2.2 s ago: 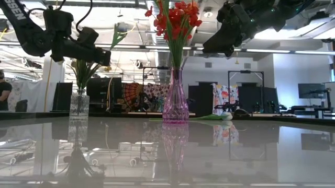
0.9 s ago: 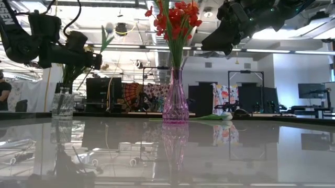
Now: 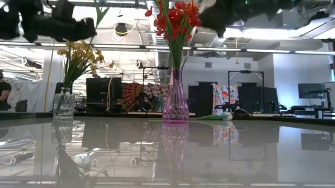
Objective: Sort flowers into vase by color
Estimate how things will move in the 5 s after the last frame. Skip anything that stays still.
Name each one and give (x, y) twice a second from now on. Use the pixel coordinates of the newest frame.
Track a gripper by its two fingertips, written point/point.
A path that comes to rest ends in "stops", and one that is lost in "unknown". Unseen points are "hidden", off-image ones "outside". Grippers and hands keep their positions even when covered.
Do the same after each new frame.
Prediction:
pale blue tulip: (95, 25) (126, 10) (136, 14) (140, 18) (149, 22) (148, 23) (148, 24) (144, 23) (137, 22) (120, 23) (104, 23)
robot's left gripper: (97, 33)/(97, 33) (133, 5)/(133, 5) outside outside (156, 1)/outside (154, 3)/outside (154, 4)/(155, 1) (154, 4)/(154, 4) outside outside (100, 15)/(100, 15)
robot's right gripper: (196, 18)/(195, 25) outside/(172, 0) outside outside outside outside outside outside outside/(163, 2) (176, 7)/(175, 18) (177, 7)/(175, 17)

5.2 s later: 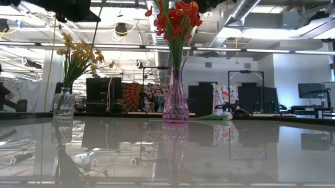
pale blue tulip: (97, 23) (98, 32) (98, 41) (96, 50) (96, 44) (94, 51) (92, 49) (90, 46) (87, 43) (85, 39) (85, 38)
robot's left gripper: (101, 20)/(101, 20) (98, 40)/(98, 40) (93, 52)/(93, 52) (93, 59)/(93, 59) (91, 52)/(91, 52) (88, 59)/(88, 59) (89, 53)/(89, 53) (88, 56)/(88, 56) (87, 47)/(87, 47) (83, 49)/(83, 49) (85, 48)/(85, 48)
robot's right gripper: (177, 7)/(176, 17) (180, 19)/(179, 29) (184, 26)/(184, 36) (182, 21)/(181, 32) (182, 20)/(180, 31) (181, 17)/(179, 29) (181, 17)/(179, 29) (180, 13)/(177, 26) (179, 10)/(176, 23) stops

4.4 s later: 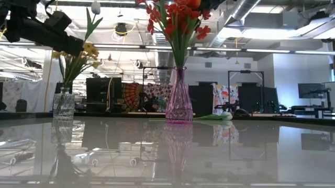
pale blue tulip: (85, 40) (85, 39) (86, 38) (85, 41) (86, 48) (86, 43) (85, 42) (85, 42) (84, 40) (84, 32) (83, 38)
robot's left gripper: (83, 50)/(83, 50) (85, 50)/(85, 50) (86, 48)/(86, 48) (83, 49)/(83, 49) (82, 57)/(82, 57) (85, 51)/(85, 51) (83, 52)/(83, 52) (83, 50)/(83, 50) (84, 50)/(84, 50) (83, 45)/(83, 45) (81, 48)/(81, 48)

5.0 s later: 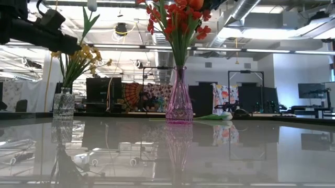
pale blue tulip: (83, 38) (84, 41) (79, 49) (77, 55) (77, 63) (77, 70) (80, 67) stops
clear glass vase: (64, 104) (64, 104) (64, 104) (66, 104) (72, 104) (71, 104) (72, 104) (73, 104) (69, 104) stops
robot's left gripper: (81, 48)/(81, 48) (81, 53)/(81, 53) (78, 63)/(78, 63) (79, 61)/(79, 61) (80, 68)/(80, 68) (77, 78)/(77, 78) (79, 78)/(82, 77) (79, 79)/(85, 76) (72, 75)/(79, 72) (70, 83)/(77, 78) (71, 84)/(78, 78)
robot's right gripper: (180, 11)/(178, 24) (180, 10)/(178, 24) (180, 10)/(178, 24) (188, 18)/(186, 30) (197, 10)/(194, 23) (199, 12)/(196, 24) (201, 14)/(198, 26) (209, 23)/(206, 33) (211, 26)/(207, 35) (209, 34)/(206, 43) (205, 63)/(202, 69)

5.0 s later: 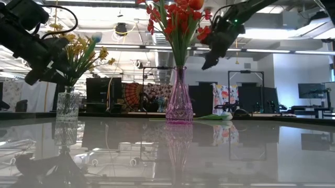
white tulip: (205, 118) (205, 118) (205, 118) (214, 102) (210, 65) hidden hidden hidden hidden hidden hidden
robot's left gripper: (71, 84)/(78, 78) (75, 87)/(80, 80) (96, 79)/(99, 73) (104, 88)/(106, 82) (121, 69)/(124, 58) (138, 5)/outside outside outside outside outside outside
robot's right gripper: (205, 63)/(202, 69) (203, 99)/(202, 103) (200, 120)/(197, 119) (211, 113)/(211, 113) (202, 57)/(202, 57) outside outside outside outside outside outside

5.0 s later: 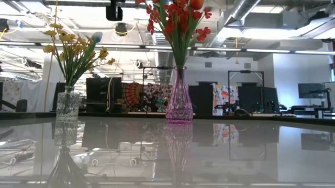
white tulip: hidden hidden hidden hidden (57, 16) (52, 20) (49, 22) (51, 30) (55, 39) (58, 40) (61, 42)
robot's left gripper: outside outside (142, 3)/(142, 3) outside outside (58, 16)/(58, 16) (51, 14)/(51, 14) (50, 26)/(50, 26) (60, 43)/(60, 43) (60, 31)/(60, 31) (63, 42)/(63, 42)
robot's right gripper: outside outside outside outside outside/(185, 5) (189, 4)/(187, 10) (195, 9)/(192, 16) (195, 6)/(192, 15) stops

